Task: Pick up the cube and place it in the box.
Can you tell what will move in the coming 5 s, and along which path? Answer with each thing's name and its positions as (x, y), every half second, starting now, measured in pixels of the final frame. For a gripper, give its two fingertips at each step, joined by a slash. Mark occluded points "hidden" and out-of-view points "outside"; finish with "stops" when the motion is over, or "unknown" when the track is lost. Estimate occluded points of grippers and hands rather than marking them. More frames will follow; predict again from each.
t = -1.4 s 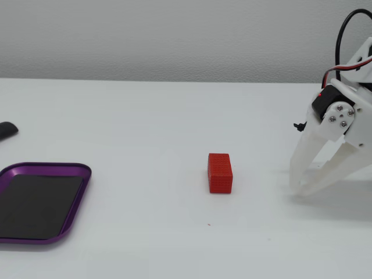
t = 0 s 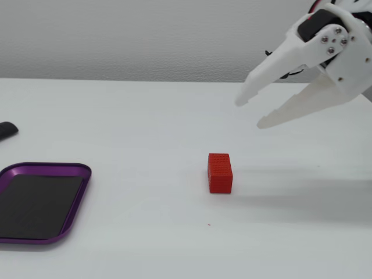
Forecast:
red cube: (220, 173) (226, 173) (232, 174) (220, 160) (140, 93) (70, 154) (25, 188) (15, 201) (12, 211) stops
white robot gripper: (238, 103)/(260, 126) (232, 130)/(256, 145) (226, 156)/(253, 164) (204, 162)/(235, 167) (119, 85)/(157, 107) (48, 147)/(88, 163) (7, 182)/(43, 197) (5, 150)/(54, 169) (12, 106)/(78, 127) (112, 42)/(165, 66) (205, 27)/(246, 57)

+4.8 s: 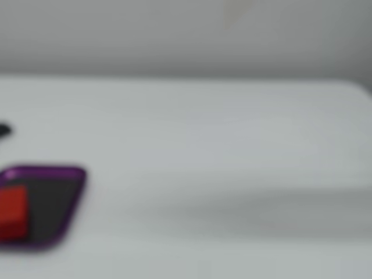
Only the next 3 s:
white robot gripper: (186, 0)/(227, 26) (233, 67)/(274, 103) (258, 150)/(289, 170) (271, 171)/(293, 186) (280, 177)/(295, 188) (288, 182)/(297, 191) (288, 182)/(297, 191)

